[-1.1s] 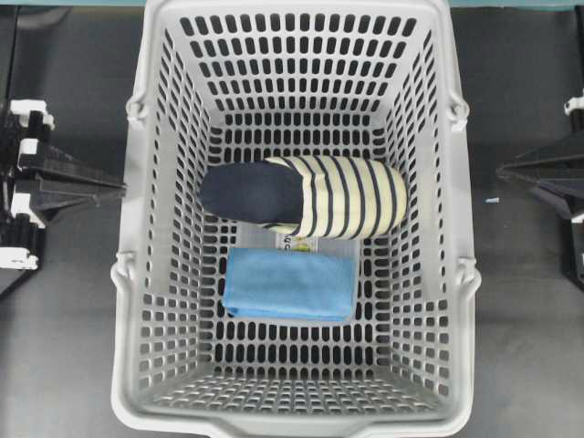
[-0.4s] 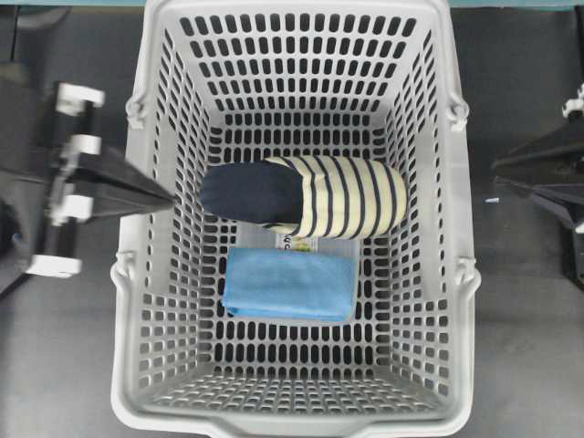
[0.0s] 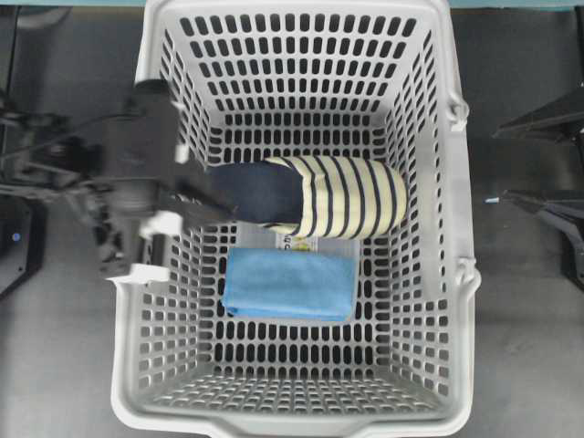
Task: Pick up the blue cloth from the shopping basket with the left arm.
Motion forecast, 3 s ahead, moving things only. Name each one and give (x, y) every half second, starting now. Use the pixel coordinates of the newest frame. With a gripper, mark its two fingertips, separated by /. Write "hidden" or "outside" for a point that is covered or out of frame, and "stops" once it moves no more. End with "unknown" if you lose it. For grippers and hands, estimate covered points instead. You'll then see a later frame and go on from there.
blue cloth: (289, 284) (289, 284) (289, 284) (290, 282) (290, 281) (303, 251) (312, 228)
robot's left gripper: (262, 197)/(258, 229) (313, 223)/(309, 296) (315, 248)/(311, 312) (305, 256)/(301, 313) (303, 275)/(302, 291) (323, 239)/(322, 260) (334, 213)/(334, 236)

